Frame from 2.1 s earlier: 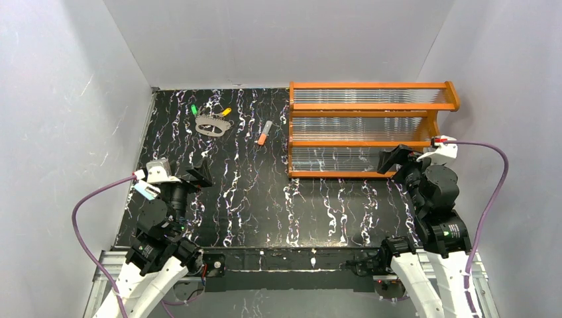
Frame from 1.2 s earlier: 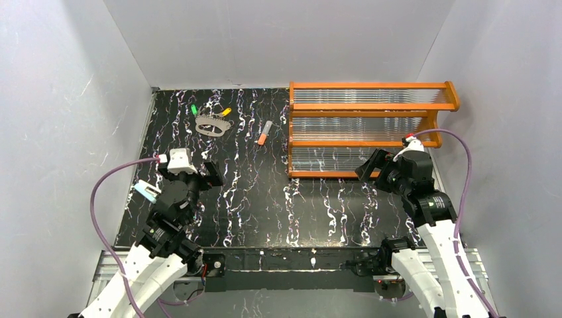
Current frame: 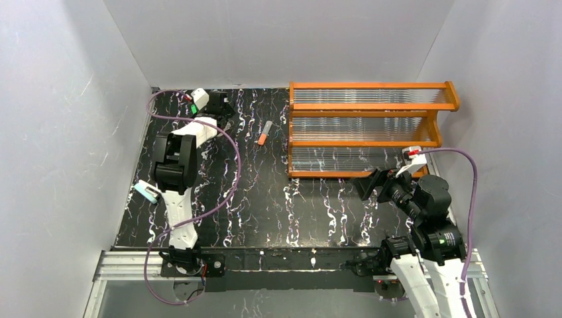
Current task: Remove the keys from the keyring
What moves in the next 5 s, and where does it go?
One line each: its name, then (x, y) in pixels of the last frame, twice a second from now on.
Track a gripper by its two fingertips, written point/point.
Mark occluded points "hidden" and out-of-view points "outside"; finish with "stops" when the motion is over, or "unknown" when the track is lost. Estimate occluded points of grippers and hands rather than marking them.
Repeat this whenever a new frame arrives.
grey metal keyring plate: (212, 126) (212, 126) (215, 132) (238, 189) (250, 195) (251, 195) (251, 195) (252, 195) (258, 192) (276, 189) (275, 188)
key with green tag: (195, 111) (194, 110) (197, 123) (219, 208) (241, 223) (241, 223) (241, 223) (241, 223) (248, 218) (282, 210) (283, 210)
orange tiered rack: (369, 128) (369, 128) (369, 128) (369, 128) (369, 128) (369, 128) (368, 126) (357, 107) stops
robot's left gripper: (209, 127)/(224, 113) (210, 124)/(223, 113) (213, 139)/(219, 135) (242, 174)/(250, 172) (237, 186)/(255, 185) (223, 188)/(248, 187) (226, 190)/(251, 189) (230, 192)/(255, 192) (243, 200)/(259, 198) (273, 199)/(283, 196) (244, 178)/(256, 175)
robot's right gripper: (352, 177)/(373, 175) (351, 178)/(372, 175) (350, 178)/(371, 175) (346, 180)/(366, 177) (342, 181)/(361, 181) (341, 183)/(361, 191) (342, 178)/(361, 189) (338, 147)/(357, 155) (309, 174)/(327, 179) (298, 188)/(311, 197) (288, 187)/(296, 192)

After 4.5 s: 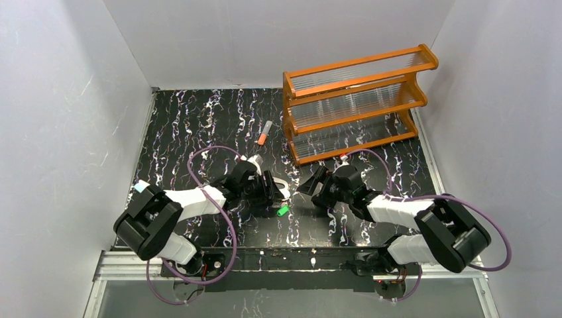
grey metal keyring plate: (277, 189) (275, 188) (275, 187) (284, 183) (284, 177) (283, 182) (281, 185) (275, 180) stops
key with green tag: (282, 210) (283, 210) (285, 210) (289, 203) (300, 196) (304, 199) (301, 200) (297, 193) (295, 186) stops
key with yellow tag: hidden hidden (248, 195) (260, 192) (274, 194) (275, 202) (271, 205) (267, 202) (264, 192) stops
robot's left gripper: (273, 199)/(283, 196) (245, 177)/(258, 173) (253, 187)/(262, 183) (243, 176)/(263, 174) (257, 152)/(273, 166) (279, 163)/(285, 180) (289, 180)/(289, 182) (283, 178)/(284, 179) (280, 171)/(280, 172) stops
robot's right gripper: (298, 188)/(312, 197) (288, 186)/(297, 192) (285, 191)/(287, 193) (293, 183)/(293, 183) (297, 177)/(297, 177) (295, 183)/(295, 183) (293, 185)/(293, 185) (299, 186)/(309, 166) (303, 197)/(313, 177) (295, 197)/(300, 179) (294, 190)/(295, 186)

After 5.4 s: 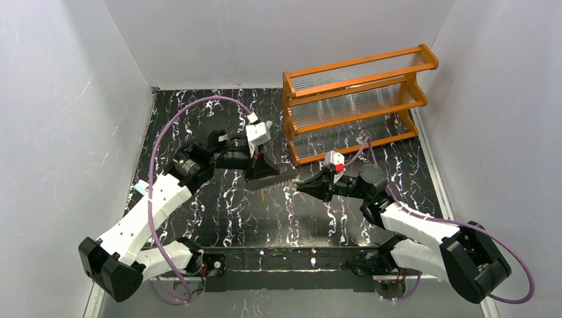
grey metal keyring plate: (270, 177) (279, 181) (290, 180) (282, 185) (301, 188) (300, 190) (298, 192) (297, 193) (295, 196) stops
key with green tag: (297, 184) (302, 175) (303, 165) (298, 168) (298, 177) hidden hidden hidden hidden hidden hidden
key with yellow tag: (263, 196) (280, 203) (293, 193) (270, 199) (314, 204) (313, 201) (312, 199) (312, 199) (311, 202) stops
robot's left gripper: (280, 171)/(280, 172) (274, 176)/(275, 177) (261, 172)/(270, 175) (264, 158)/(277, 170) (267, 164)/(279, 179) (275, 175)/(282, 190) (281, 185)/(286, 197) (289, 187)/(292, 194) (291, 186)/(294, 193) (291, 187)/(292, 190) (289, 193)/(290, 195)
robot's right gripper: (297, 185)/(297, 185) (303, 178)/(303, 178) (304, 166)/(304, 166) (300, 172)/(300, 172) (299, 184)/(299, 184) (297, 186)/(297, 186) (296, 186)/(296, 186) (297, 186)/(297, 186) (298, 187)/(298, 187) (297, 189)/(297, 189) (297, 192)/(297, 192)

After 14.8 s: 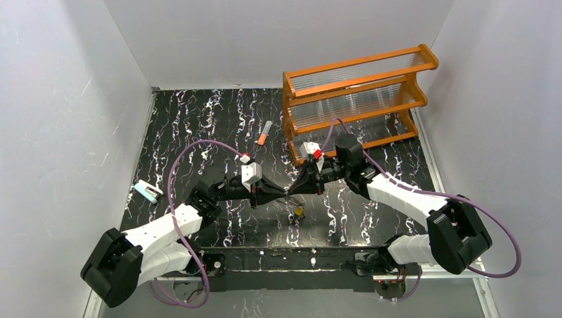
grey metal keyring plate: (292, 202) (289, 198) (292, 202) (294, 205) (289, 203) (284, 203) (282, 205) stops
key with yellow tag: (299, 211) (292, 208) (290, 211) (288, 214) (283, 213) hidden hidden hidden hidden (266, 208) (265, 208)
robot's left gripper: (286, 191)/(286, 195) (279, 181)/(283, 194) (273, 174)/(281, 187) (284, 178)/(295, 188) (287, 184)/(294, 188) (286, 183)/(287, 184) (277, 185)/(282, 189) (280, 183)/(287, 192) (286, 185)/(290, 195) (287, 186)/(289, 195) (292, 192)/(292, 196)
robot's right gripper: (287, 192)/(287, 192) (287, 187)/(287, 187) (295, 182)/(295, 182) (292, 181)/(292, 181) (291, 180)/(291, 180) (294, 182)/(294, 182) (295, 190)/(295, 190) (296, 194)/(296, 194) stops

